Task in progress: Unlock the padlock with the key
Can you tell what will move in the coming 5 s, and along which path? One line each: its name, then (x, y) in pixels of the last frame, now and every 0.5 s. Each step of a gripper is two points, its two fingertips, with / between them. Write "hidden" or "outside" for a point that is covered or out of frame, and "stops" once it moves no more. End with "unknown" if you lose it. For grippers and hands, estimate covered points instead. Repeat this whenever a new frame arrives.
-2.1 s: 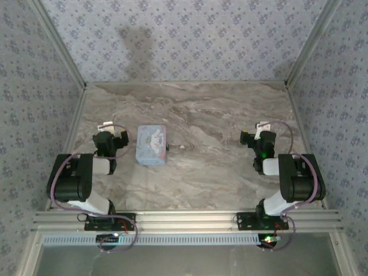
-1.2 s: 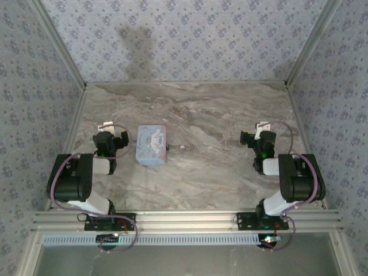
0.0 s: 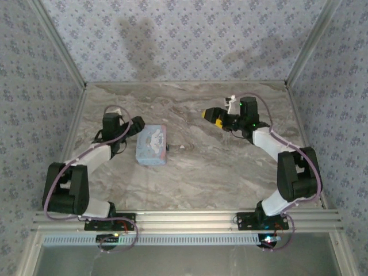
light blue cartoon tin box: (151, 145) (152, 145) (152, 144) (154, 144) (162, 145) (169, 146) (173, 148) (176, 147) (179, 145) (181, 143) (182, 142)
small blue padlock: (168, 148) (168, 148) (168, 148) (169, 149) (173, 154) (176, 158) (177, 162) (178, 162) (180, 160) (182, 157) (183, 156)
robot's left gripper: (127, 128)/(141, 121) (149, 121)/(162, 117) (181, 119)/(194, 118) (130, 118)/(148, 111) (138, 129)/(154, 123) (170, 123)/(184, 121) (164, 122)/(180, 121) (147, 149)/(161, 144) (160, 143)/(172, 137) (157, 137)/(171, 131) (148, 138)/(162, 133)
robot's right gripper: (203, 115)/(213, 121) (198, 127)/(208, 131) (204, 130)/(216, 135) (200, 134)/(214, 137) (201, 132)/(215, 136) (207, 132)/(220, 137) (201, 137)/(212, 140) (189, 141)/(197, 143) (190, 137)/(197, 139) (201, 131)/(216, 135) (231, 132)/(241, 137)

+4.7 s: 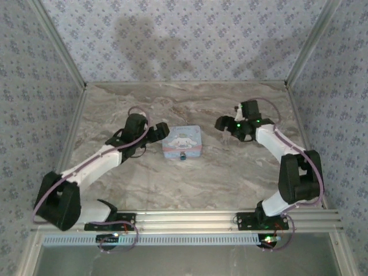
small keys on a ring: (244, 143) (244, 143) (244, 143) (244, 143) hidden (228, 117) (222, 113) (210, 114) (209, 114) (209, 117) (209, 120)
robot's left gripper: (150, 134)/(166, 128) (151, 144)/(165, 140) (153, 148)/(167, 145) (152, 149)/(166, 146) (152, 149)/(166, 146) (160, 133)/(174, 130) (176, 117)/(187, 116) (200, 117)/(207, 124) (207, 114)/(210, 118) (208, 117)/(209, 118) (209, 120)/(209, 120)
robot's right gripper: (216, 126)/(230, 133) (235, 138)/(243, 142) (238, 139)/(244, 142) (240, 140)/(243, 141) (240, 136)/(241, 136) (231, 115)/(231, 115) (225, 106)/(225, 106) (210, 113)/(210, 113) stops

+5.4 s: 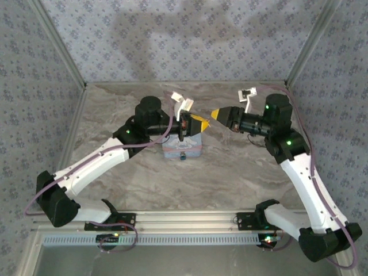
small keys on a ring: (209, 123) (209, 129) (208, 132) (206, 132) (207, 128) (207, 127) (208, 126) (208, 127) (208, 139) (207, 144) (206, 144)
robot's left gripper: (207, 123)/(207, 123) (207, 132)/(207, 132) (207, 134)/(207, 134) (206, 133)/(206, 136) (205, 133)/(206, 135) (202, 130)/(203, 132) (203, 130)/(203, 130) (203, 131)/(203, 131) (202, 143)/(202, 143) stops
robot's right gripper: (212, 114)/(215, 116) (209, 124)/(212, 125) (206, 129)/(207, 129) (206, 129)/(206, 129) (208, 123)/(208, 123) (208, 123)/(208, 123) (209, 122)/(209, 122) (219, 123)/(222, 123) (213, 131)/(215, 129) (206, 138)/(208, 136) (206, 140)/(207, 138)

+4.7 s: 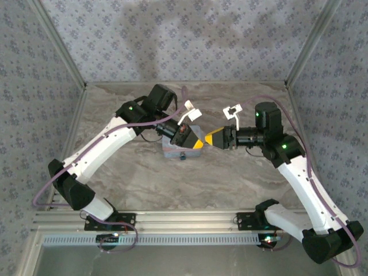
small keys on a ring: (207, 144) (205, 144) (205, 145) (204, 145) (204, 145) (204, 145) (204, 143) (202, 143) (195, 144) hidden hidden
robot's left gripper: (202, 146)/(202, 146) (201, 145)/(201, 145) (200, 146)/(200, 146) (200, 145)/(200, 145) (200, 144)/(200, 144) (200, 144)/(200, 144) (201, 143)/(201, 143) (200, 143)/(200, 143) (185, 135)/(195, 141) (172, 156)/(188, 161) (176, 152)/(193, 156)
robot's right gripper: (206, 139)/(207, 137) (206, 141)/(207, 139) (206, 141)/(206, 141) (204, 144)/(205, 143) (206, 145)/(207, 143) (206, 144)/(207, 141) (206, 142)/(206, 142) (206, 142)/(206, 142) (211, 132)/(211, 132) (203, 126)/(204, 125) (198, 115)/(198, 115)

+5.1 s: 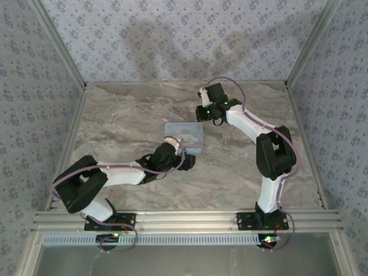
light blue cartoon tin box: (184, 138) (184, 138) (185, 137) (186, 136) (189, 135) stops
small blue padlock: (185, 153) (185, 153) (185, 152) (185, 151) (190, 150) (189, 150) (189, 149) (193, 148) (195, 148) (192, 147) (191, 147)
robot's left gripper: (176, 152)/(193, 156) (177, 153)/(193, 157) (175, 155)/(192, 159) (181, 153)/(197, 158) (190, 151)/(200, 155) (187, 152)/(198, 156) (184, 151)/(199, 157) (189, 150)/(201, 155) (195, 151)/(204, 155) (190, 149)/(199, 152) (189, 149)/(198, 151)

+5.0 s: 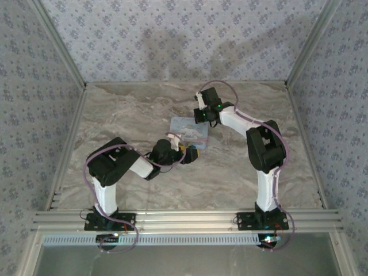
light blue cartoon tin box: (189, 133) (190, 133) (191, 134) (191, 135) (192, 135) (195, 135) (197, 132) (198, 128) stops
small blue padlock: (191, 147) (193, 147) (193, 147) (193, 148) (193, 148) (195, 147) (197, 143) (199, 137) (200, 135) stops
small keys on a ring: hidden hidden hidden hidden hidden hidden hidden (214, 141) (207, 144) (204, 141) (202, 138)
robot's left gripper: (189, 149)/(198, 151) (192, 149)/(201, 151) (194, 148)/(201, 150) (193, 149)/(197, 150) (194, 149)/(195, 149) (194, 150)/(195, 150) (195, 145)/(196, 145) (198, 138)/(198, 137) (198, 135)/(198, 134) stops
robot's right gripper: (197, 116)/(197, 116) (197, 116)/(198, 116) (198, 116)/(198, 116) (198, 117)/(198, 116) (199, 117)/(199, 117) (208, 118)/(208, 118) (222, 127)/(222, 127) (216, 147)/(216, 147) (209, 147)/(209, 147) (206, 143)/(207, 143) (205, 141)/(205, 141)

